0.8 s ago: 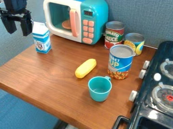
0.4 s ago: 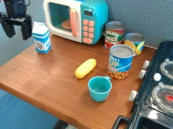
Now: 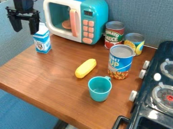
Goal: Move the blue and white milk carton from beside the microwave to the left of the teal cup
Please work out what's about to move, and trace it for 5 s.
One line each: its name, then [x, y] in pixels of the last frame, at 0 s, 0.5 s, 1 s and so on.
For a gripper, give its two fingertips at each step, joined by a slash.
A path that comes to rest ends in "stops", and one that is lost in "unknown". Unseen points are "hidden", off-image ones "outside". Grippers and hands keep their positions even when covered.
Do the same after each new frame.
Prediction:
blue and white milk carton: [42, 38] [42, 38] [42, 38] [42, 38] [42, 38] [39, 38] [32, 40] [26, 43] [36, 58] [50, 67] [57, 75]
black robot gripper: [18, 31]/[33, 34] [24, 25]/[39, 27] [28, 21]/[44, 24] [31, 23]/[46, 25] [32, 29]/[48, 30] [29, 32]/[44, 35] [21, 34]/[36, 37] [12, 36]/[28, 39] [23, 49]/[37, 54] [39, 57]/[52, 64] [45, 66]/[60, 72]

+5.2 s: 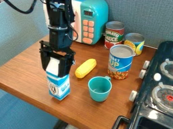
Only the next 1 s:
black robot gripper: [46, 70]/[62, 76] [50, 69]/[66, 75] [49, 69]/[65, 76]

